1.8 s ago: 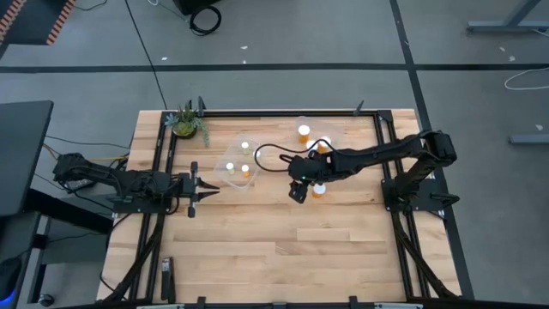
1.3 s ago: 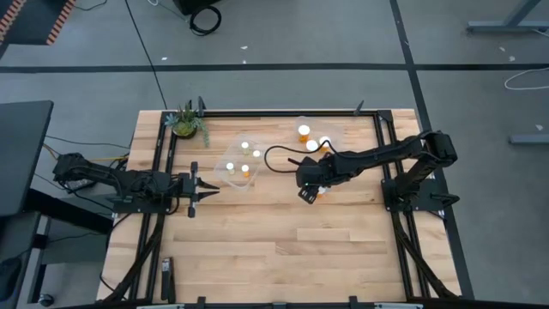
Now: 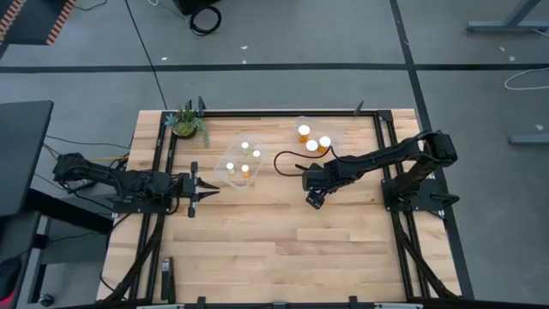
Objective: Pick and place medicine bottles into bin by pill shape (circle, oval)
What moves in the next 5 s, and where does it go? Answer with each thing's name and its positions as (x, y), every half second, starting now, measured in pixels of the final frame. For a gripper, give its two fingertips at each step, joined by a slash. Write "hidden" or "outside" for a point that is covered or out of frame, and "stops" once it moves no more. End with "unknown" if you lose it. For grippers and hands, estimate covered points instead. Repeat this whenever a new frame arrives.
robot's right gripper: (315, 196)/(326, 181) (314, 193)/(324, 182) (316, 192)/(323, 184) (315, 187)/(322, 180) (302, 155)/(310, 147) (314, 128)/(323, 122) (313, 131)/(321, 125) (312, 133)/(320, 127) (316, 137)/(324, 131) stops

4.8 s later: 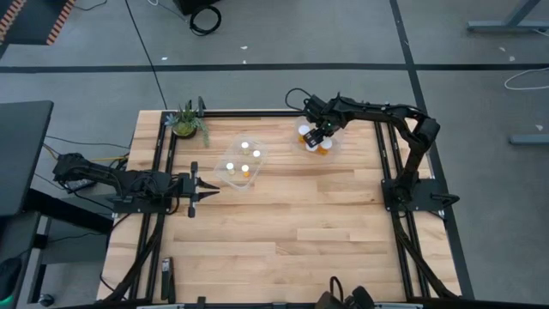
robot's right gripper: (316, 139)/(324, 134) (319, 140)/(328, 136) (318, 140)/(328, 136) (317, 140)/(329, 135) (312, 131)/(323, 125) (306, 119)/(317, 111) (302, 126)/(311, 115) (293, 126)/(301, 112) (289, 144)/(295, 128) (294, 132)/(300, 115) (314, 119)/(322, 103)

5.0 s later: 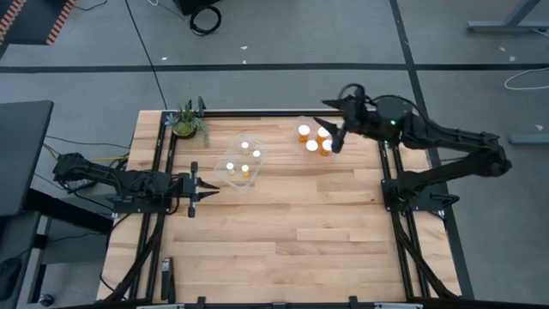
robot's right gripper: (314, 119)/(322, 103) (317, 137)/(322, 123) (324, 149)/(328, 135) (332, 160)/(335, 146) (338, 175)/(336, 161) (342, 185)/(339, 170) stops

